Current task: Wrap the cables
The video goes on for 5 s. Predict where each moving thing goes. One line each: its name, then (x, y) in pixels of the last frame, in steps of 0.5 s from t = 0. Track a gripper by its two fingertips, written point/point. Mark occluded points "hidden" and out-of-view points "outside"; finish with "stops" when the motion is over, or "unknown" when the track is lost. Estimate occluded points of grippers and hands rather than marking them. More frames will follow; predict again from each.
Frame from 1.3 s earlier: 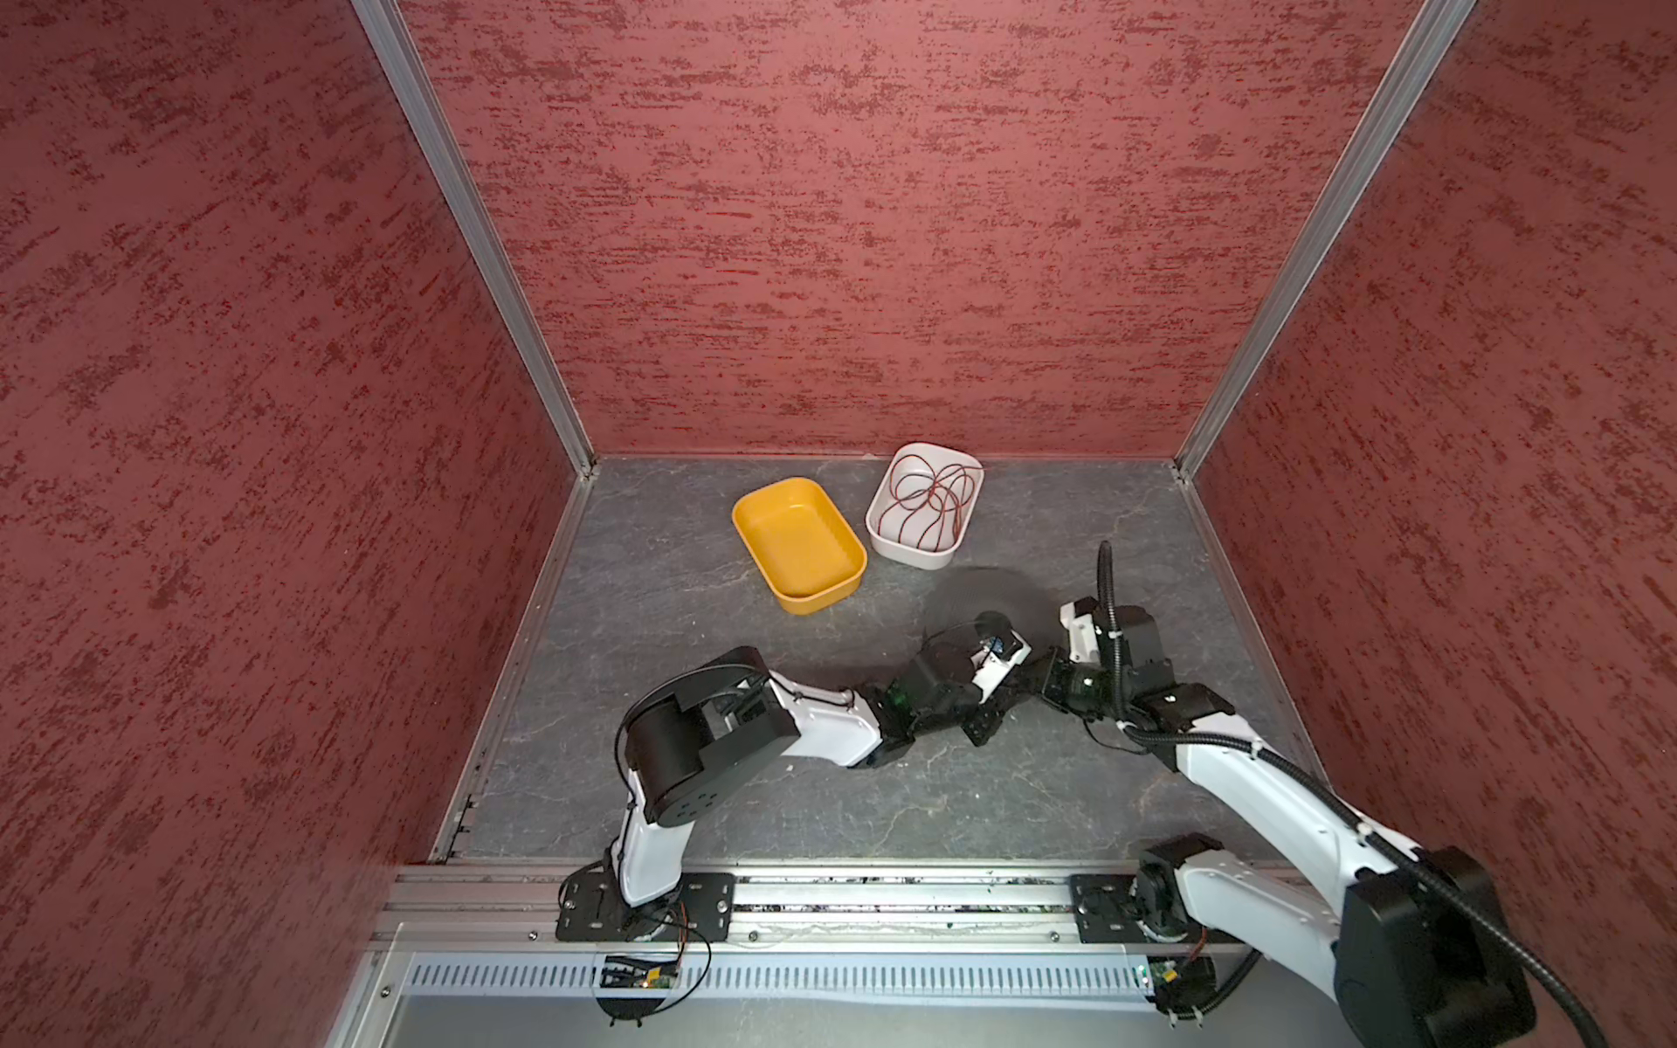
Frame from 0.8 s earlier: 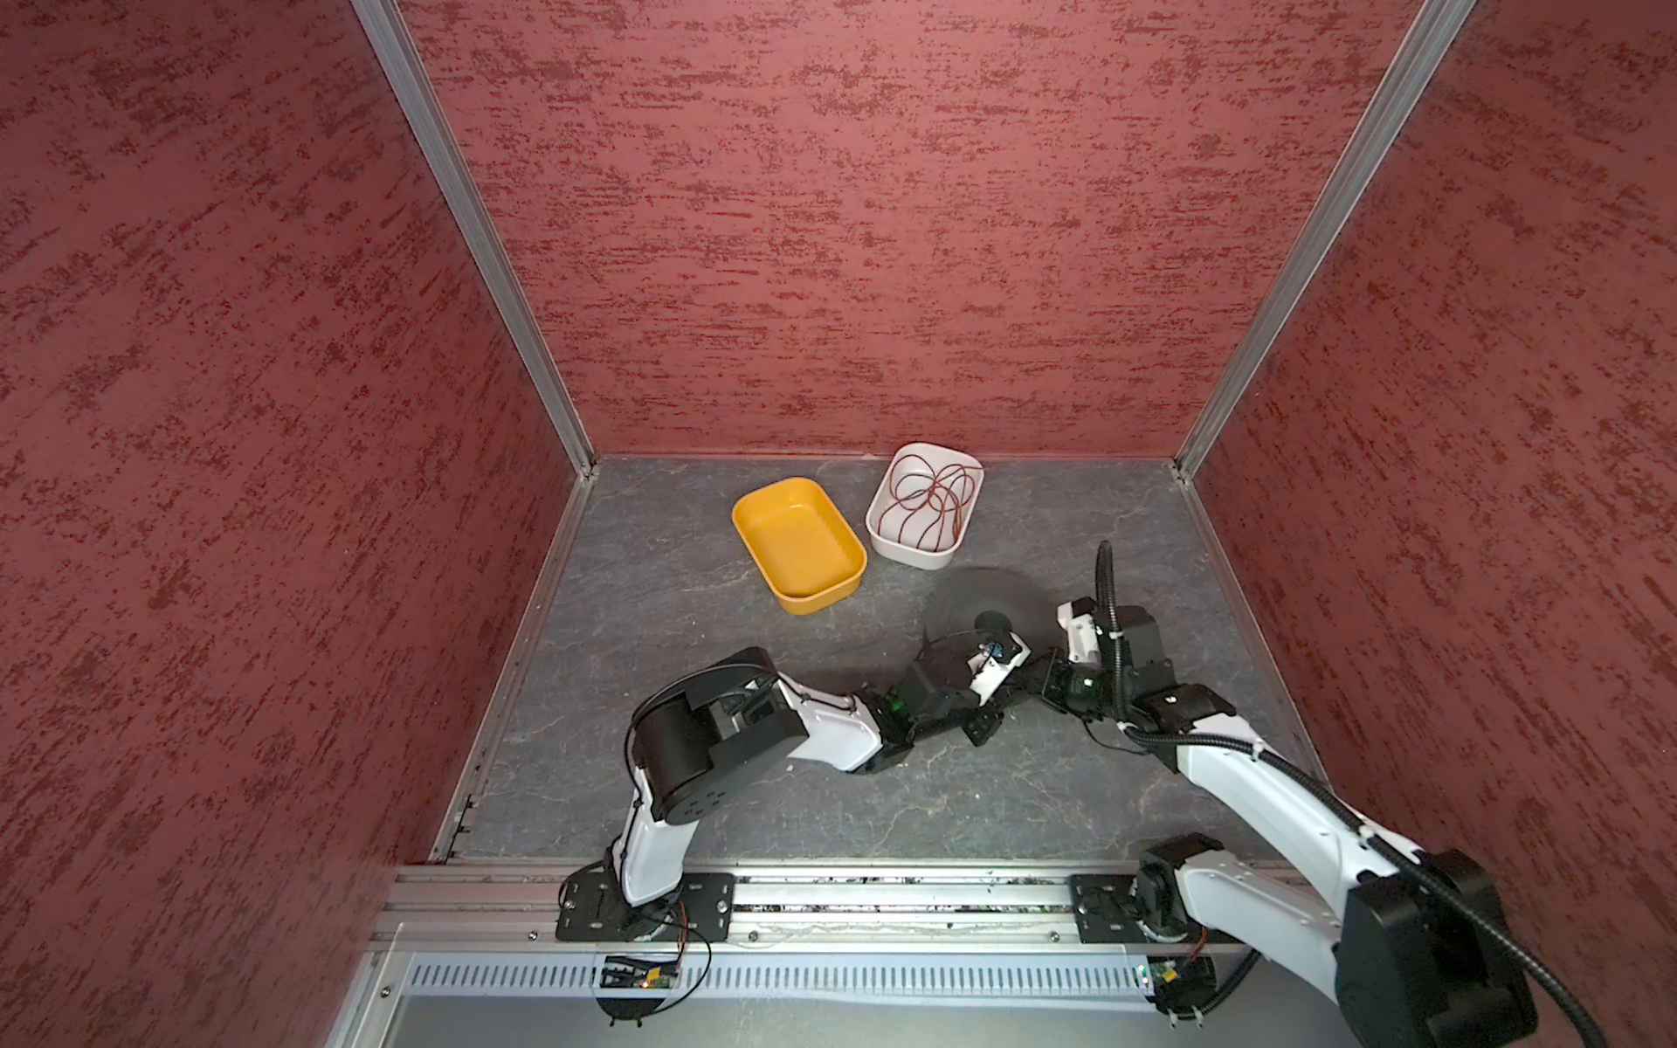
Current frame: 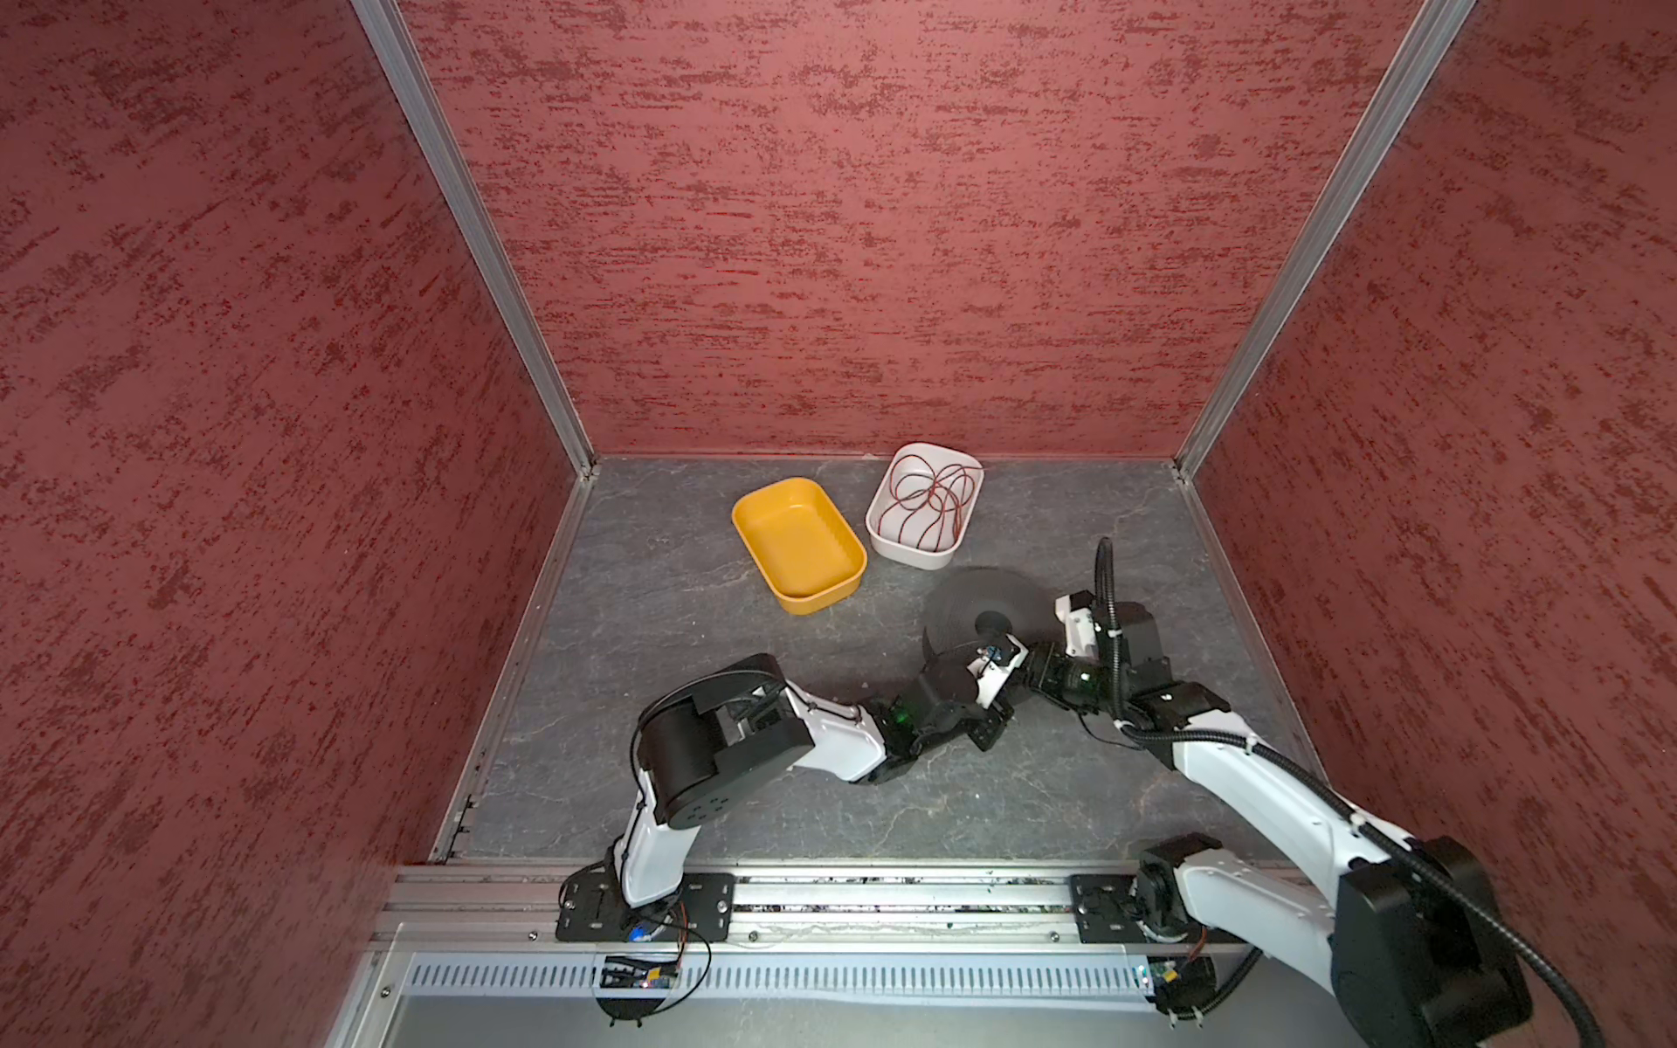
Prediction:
robot's left gripper: (1015, 686)/(1016, 687) (989, 684)/(990, 685) (972, 701)/(973, 702) (962, 698)/(963, 698) (948, 659)/(949, 659) (960, 657)/(961, 657) (956, 657)/(962, 655) (946, 657)/(959, 653) (916, 664)/(941, 658) (856, 610)/(907, 604) (721, 534)/(779, 527)
robot's right gripper: (1000, 662)/(1015, 671) (997, 646)/(1014, 654) (994, 637)/(1010, 645) (992, 635)/(1009, 643) (991, 634)/(1006, 641) (987, 635)/(1001, 641) (988, 636)/(1001, 642) (990, 638)/(1002, 644) (988, 628)/(1001, 633) (988, 581)/(1027, 591) (1055, 549)/(1121, 557)

